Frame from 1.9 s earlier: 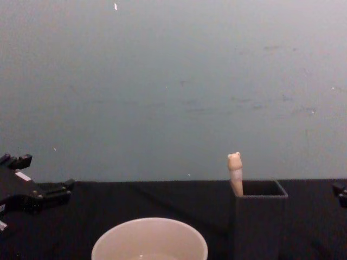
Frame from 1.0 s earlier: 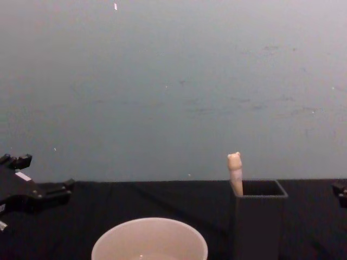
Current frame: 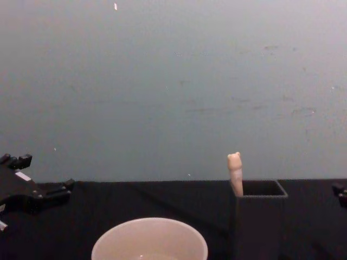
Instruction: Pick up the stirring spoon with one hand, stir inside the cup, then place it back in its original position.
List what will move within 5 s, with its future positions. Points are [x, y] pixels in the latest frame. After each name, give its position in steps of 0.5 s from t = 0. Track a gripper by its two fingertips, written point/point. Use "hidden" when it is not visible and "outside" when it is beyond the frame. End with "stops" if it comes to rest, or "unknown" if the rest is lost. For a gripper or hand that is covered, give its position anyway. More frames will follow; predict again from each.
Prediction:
metal spoon with peach bear handle: [240, 205] [240, 205] [240, 205] [240, 205] [240, 205] [240, 205] [240, 205] [240, 205] [240, 205] [240, 205] [244, 198]
robot's right gripper: [339, 188]/outside [339, 188]/outside [333, 181]/outside [305, 152]/[344, 135] [262, 152]/[300, 137] [232, 168]/[270, 149] [219, 178]/[258, 160] [215, 180]/[254, 162] [217, 179]/[253, 163] [226, 175]/[245, 166] [232, 172]/[241, 169]

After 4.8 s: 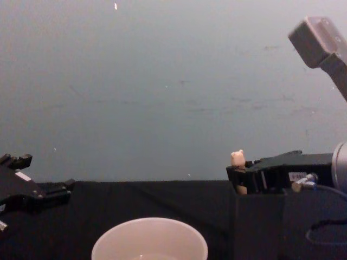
metal spoon with peach bear handle: [244, 203] [245, 189] [249, 157] [243, 114] [216, 112] [186, 147] [156, 181] [150, 201] [152, 209] [161, 212] [161, 217]
robot's right gripper: [232, 172]/[241, 169] [234, 169]/[242, 165] [244, 112]/[253, 110] [250, 64]/[259, 64] [207, 50]/[215, 49] [165, 90]/[174, 87] [149, 141]/[158, 137] [143, 166]/[151, 161] [144, 172]/[153, 167] [155, 173]/[163, 168] [160, 175]/[169, 169]

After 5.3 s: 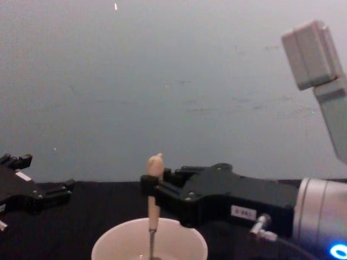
metal spoon with peach bear handle: [153, 222] [146, 218] [141, 214] [158, 212] [167, 214] [155, 224] [138, 219] [144, 209] [159, 213] [173, 218] [165, 229]
robot's right gripper: [147, 181]/[156, 175] [125, 179]/[134, 174] [134, 176]/[143, 171] [153, 174]/[162, 169] [161, 175]/[169, 170] [148, 183]/[157, 177] [131, 179]/[141, 174] [136, 170]/[146, 165] [153, 169]/[161, 164] [167, 178]/[176, 174] [160, 188]/[169, 182]

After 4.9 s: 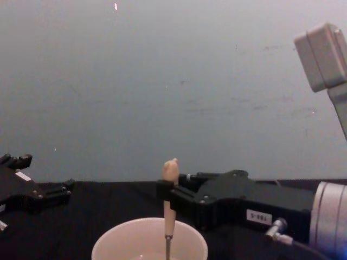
metal spoon with peach bear handle: [169, 229] [147, 229] [145, 220] [153, 214] [157, 192] [184, 136] [226, 109] [252, 111] [258, 134] [253, 168] [255, 195]
robot's right gripper: [163, 186]/[172, 181] [141, 187]/[150, 182] [135, 179]/[144, 175] [148, 174]/[157, 170] [151, 159]/[160, 155] [176, 78]/[186, 77] [229, 65]/[239, 64] [252, 69]/[262, 68] [256, 91]/[265, 89] [248, 127]/[257, 125] [249, 162]/[258, 159]

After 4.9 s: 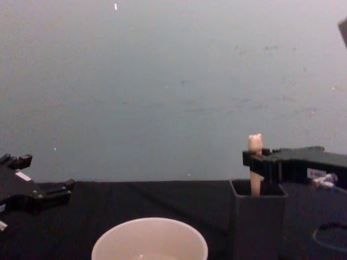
metal spoon with peach bear handle: [255, 192] [255, 204] [252, 205] stops
robot's right gripper: [249, 156]/[258, 154] [248, 172]/[257, 169] [243, 171]/[260, 166] [233, 173]/[269, 162] [242, 107]/[285, 103] [292, 133]/[336, 128] [298, 200]/[341, 192] [297, 199]/[341, 190] stops

